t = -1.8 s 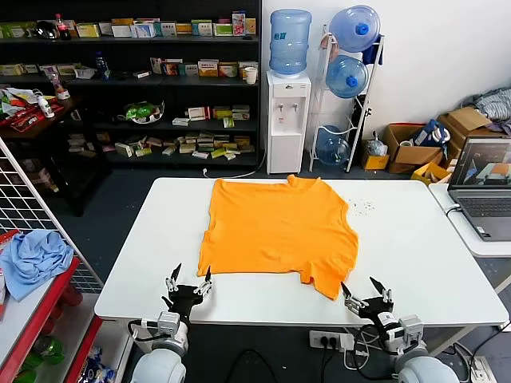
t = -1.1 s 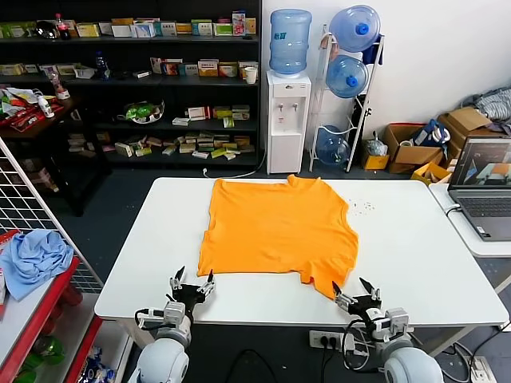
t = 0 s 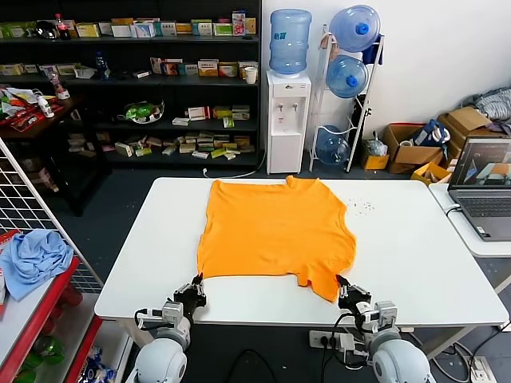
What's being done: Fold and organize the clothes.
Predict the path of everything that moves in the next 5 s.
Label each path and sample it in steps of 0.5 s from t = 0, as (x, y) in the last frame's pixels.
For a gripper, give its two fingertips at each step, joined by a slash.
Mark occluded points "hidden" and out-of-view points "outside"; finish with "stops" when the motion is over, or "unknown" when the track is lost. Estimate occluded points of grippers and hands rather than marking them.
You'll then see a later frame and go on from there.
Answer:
orange T-shirt: (280, 231) (279, 241) (282, 251) (279, 236) (278, 233) (278, 231) (278, 231) (279, 237) (280, 247) (282, 257) (283, 260)
robot's left gripper: (200, 273)/(202, 273) (192, 271)/(194, 271) (193, 277)/(194, 277) (198, 256)/(200, 256) (203, 236)/(205, 236) (198, 243)/(211, 246) (189, 253)/(215, 256) (195, 262)/(207, 263) (196, 273)/(198, 273) (199, 289)/(201, 290) (191, 289)/(207, 292)
robot's right gripper: (341, 276)/(339, 276) (355, 287)/(352, 287) (361, 281)/(359, 282) (362, 249)/(359, 249) (352, 234)/(350, 234) (361, 245)/(344, 249) (366, 262)/(343, 267) (363, 271)/(356, 272) (370, 276)/(367, 276) (371, 294)/(368, 295) (383, 291)/(366, 296)

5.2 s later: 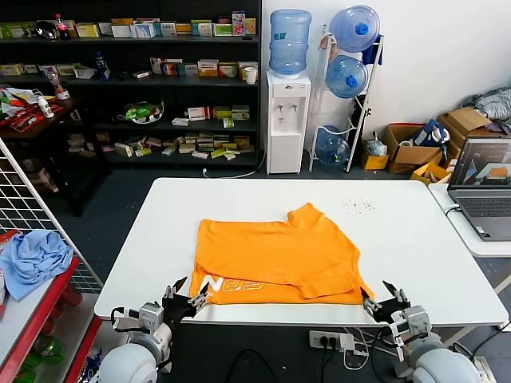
orange T-shirt: (283, 260) (283, 260) (283, 260) (283, 260) (281, 260) (278, 259) (273, 257) (271, 263) (275, 273) stops
robot's left gripper: (187, 279)/(209, 285) (187, 238)/(215, 244) (194, 215)/(219, 218) (194, 218)/(218, 219) (192, 223)/(213, 224) (199, 228)/(206, 229) (196, 223)/(198, 223) (194, 229)/(196, 229) (200, 260)/(202, 261) (195, 261)/(210, 264) (185, 268)/(213, 268)
robot's right gripper: (387, 279)/(362, 286) (383, 238)/(354, 241) (362, 217)/(337, 219) (343, 212)/(320, 215) (327, 219)/(314, 221) (321, 219)/(319, 219) (326, 210)/(324, 211) (337, 227)/(335, 227) (349, 260)/(347, 261) (361, 267)/(344, 271) (368, 269)/(339, 276)

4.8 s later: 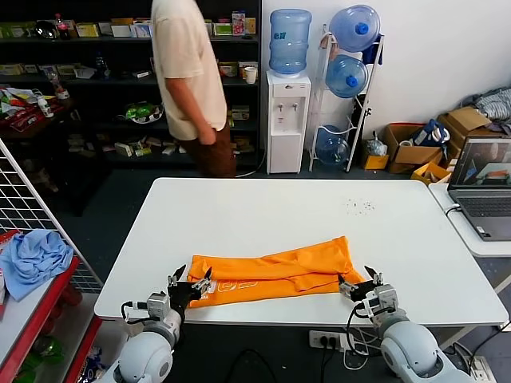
orange T-shirt: (275, 273) (275, 273) (275, 273) (274, 273) (250, 270) (221, 264) (222, 262) (236, 262) stops
robot's left gripper: (187, 265)/(212, 268) (189, 274)/(216, 272) (189, 277)/(209, 275) (200, 277)/(203, 277) (183, 267)/(185, 267) (131, 243)/(134, 243) (168, 244)/(171, 244) (227, 246)/(229, 246) (259, 246)/(270, 246) (240, 241)/(266, 239) (195, 251)/(222, 253)

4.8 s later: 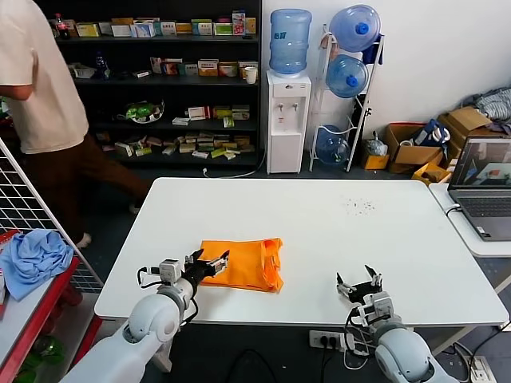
orange T-shirt: (239, 264) (239, 264) (236, 264) (230, 263) (224, 263) (187, 254) (129, 241) (87, 231) (108, 238) (142, 243) (185, 247)
robot's left gripper: (210, 248)/(237, 249) (184, 255)/(209, 256) (191, 258)/(213, 258) (202, 262)/(217, 262) (206, 259)/(208, 259) (164, 255)/(166, 255) (100, 236)/(103, 237) (60, 208)/(63, 209) (94, 218)/(96, 219) (144, 229)/(146, 230) (199, 237)/(202, 237)
robot's right gripper: (367, 267)/(339, 274) (371, 269)/(343, 276) (373, 269)/(344, 275) (372, 266)/(343, 273) (371, 266)/(342, 273) (365, 264)/(336, 271) (358, 261)/(330, 269) (353, 261)/(324, 269) (354, 265)/(325, 272) (360, 267)/(331, 275) (371, 270)/(342, 277)

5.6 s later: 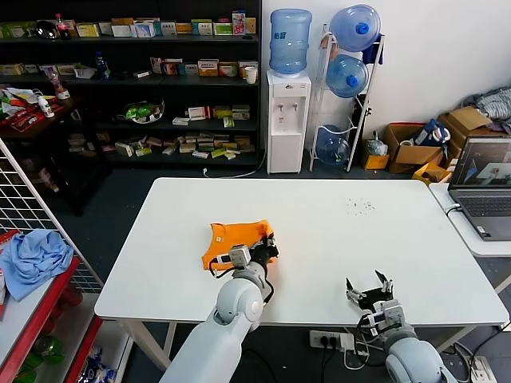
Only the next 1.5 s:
orange T-shirt: (240, 245) (252, 249) stops
robot's left gripper: (264, 235)/(267, 235) (273, 228)/(291, 225) (212, 240)/(240, 242) (173, 246)/(202, 251)
robot's right gripper: (377, 273)/(348, 280) (378, 269)/(348, 275) (375, 258)/(345, 264) (382, 254)/(351, 259)

